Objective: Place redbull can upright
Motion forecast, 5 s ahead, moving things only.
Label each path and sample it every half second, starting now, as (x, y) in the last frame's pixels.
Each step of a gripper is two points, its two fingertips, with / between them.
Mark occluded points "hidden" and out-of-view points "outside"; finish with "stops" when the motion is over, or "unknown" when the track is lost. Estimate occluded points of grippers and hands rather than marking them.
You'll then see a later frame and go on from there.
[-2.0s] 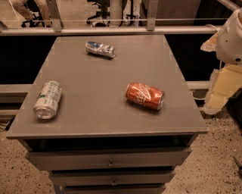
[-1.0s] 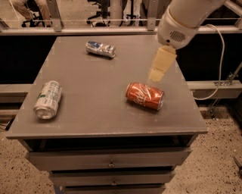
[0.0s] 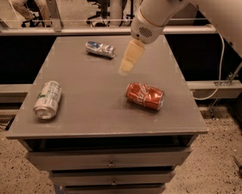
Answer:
silver and blue Red Bull can: (101, 50) (101, 50) (101, 50) (101, 50) (101, 50) (101, 50) (101, 50) (97, 48) (99, 42) (102, 32) (107, 27)
white gripper with yellow fingers: (122, 74)/(132, 33) (97, 57)/(109, 23) (84, 55)/(96, 23) (79, 55)/(89, 26) (84, 59)/(92, 33) (87, 60)/(96, 38) (90, 58)/(98, 43) (89, 54)/(95, 41) (90, 46)/(96, 35) (94, 36)/(99, 25) (99, 30)/(104, 19)

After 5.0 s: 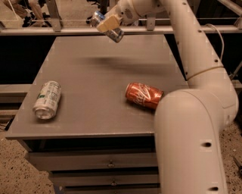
silver and blue Red Bull can: (107, 27) (118, 30) (130, 37) (138, 44) (141, 50) (143, 53) (143, 54) (143, 53) (145, 54) stops
white gripper with yellow fingers: (99, 30)/(104, 19) (112, 32)/(115, 20) (125, 39)/(129, 28) (134, 46)/(138, 35) (137, 50)/(142, 40) (139, 53)/(144, 43) (139, 54)/(144, 45) (142, 60)/(147, 48) (150, 71)/(154, 47) (151, 71)/(157, 48) (160, 73)/(164, 48)

